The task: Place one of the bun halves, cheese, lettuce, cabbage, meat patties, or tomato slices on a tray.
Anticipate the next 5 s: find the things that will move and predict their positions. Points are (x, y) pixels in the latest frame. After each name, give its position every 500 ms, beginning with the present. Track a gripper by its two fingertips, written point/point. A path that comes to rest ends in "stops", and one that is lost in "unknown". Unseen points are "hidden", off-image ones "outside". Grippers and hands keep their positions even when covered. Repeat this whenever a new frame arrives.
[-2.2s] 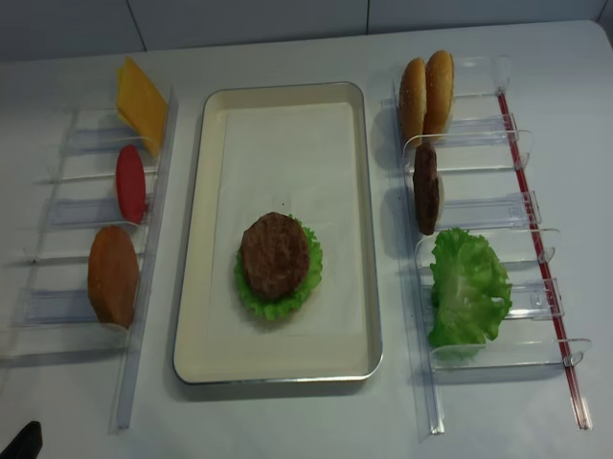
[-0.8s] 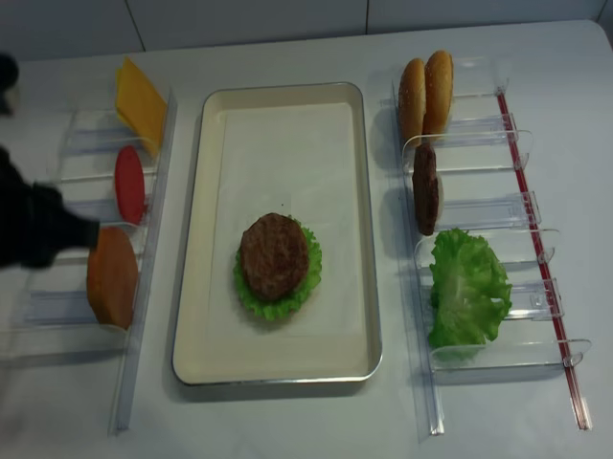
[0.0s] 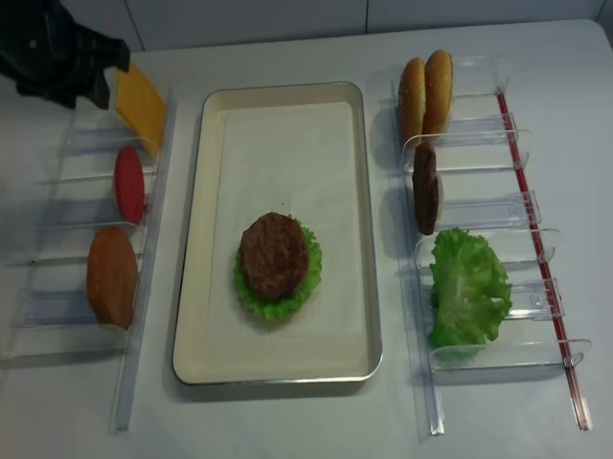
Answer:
black gripper: (126, 65)/(104, 103) (145, 52)/(126, 87) (156, 53)/(137, 84) (157, 55)/(134, 86) (154, 52)/(133, 84) (156, 52)/(134, 83) (159, 52)/(136, 82) (163, 53)/(137, 82) (165, 56)/(135, 85) (167, 60)/(133, 88) (168, 63)/(133, 90)

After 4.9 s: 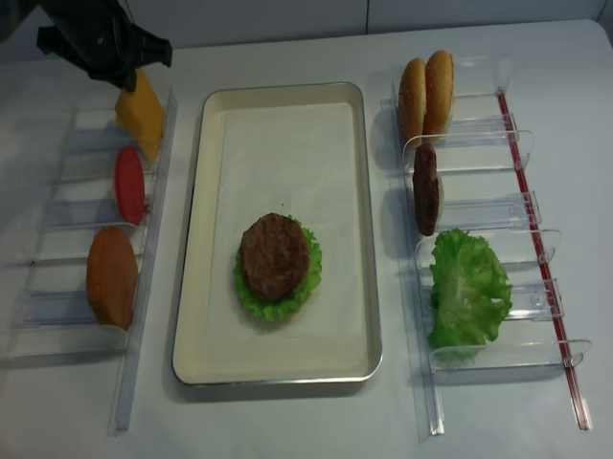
orange cheese slice: (140, 112) (139, 112) (140, 112) (145, 112) (151, 100) (160, 76) (168, 53) (177, 58) (201, 133) (263, 226) (280, 215)
black gripper: (169, 63)/(132, 90) (167, 61)/(134, 89) (168, 62)/(137, 88) (176, 68)/(139, 87) (177, 60)/(142, 73) (170, 37)/(145, 45) (162, 13)/(149, 17) (162, 14)/(156, 19) (188, 93)/(183, 103) (252, 184)/(247, 194) (270, 177)/(266, 187)

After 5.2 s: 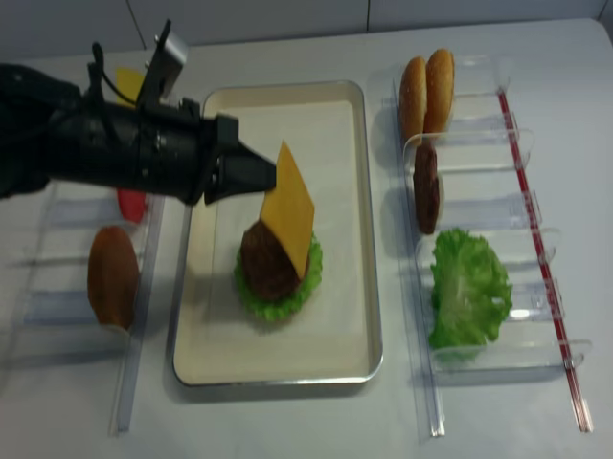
orange cheese slice: (287, 210) (284, 230) (278, 242) (271, 248) (277, 253) stops
black gripper: (277, 174)/(274, 184) (269, 197)/(266, 207) (255, 212)/(251, 221) (246, 219)/(243, 228) (252, 225)/(248, 234) (256, 226)/(235, 234) (237, 218)/(200, 220) (162, 197)/(117, 202) (76, 254)/(53, 300) (28, 361)/(28, 417) (8, 424)/(31, 457)

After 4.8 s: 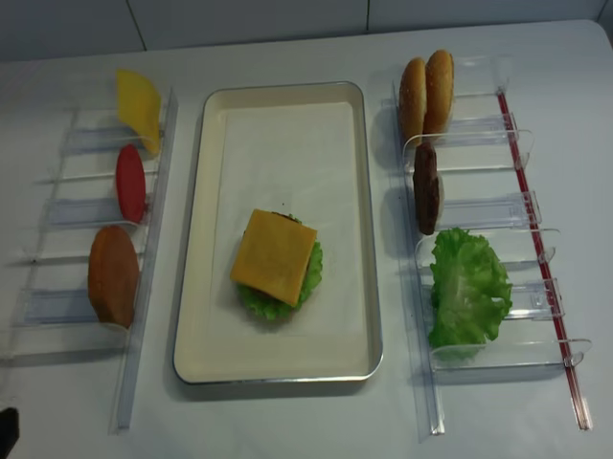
black gripper: (14, 411)/(24, 457) (2, 437)/(38, 454) (9, 430)/(45, 448) (17, 423)/(51, 442) (24, 416)/(58, 436) stops

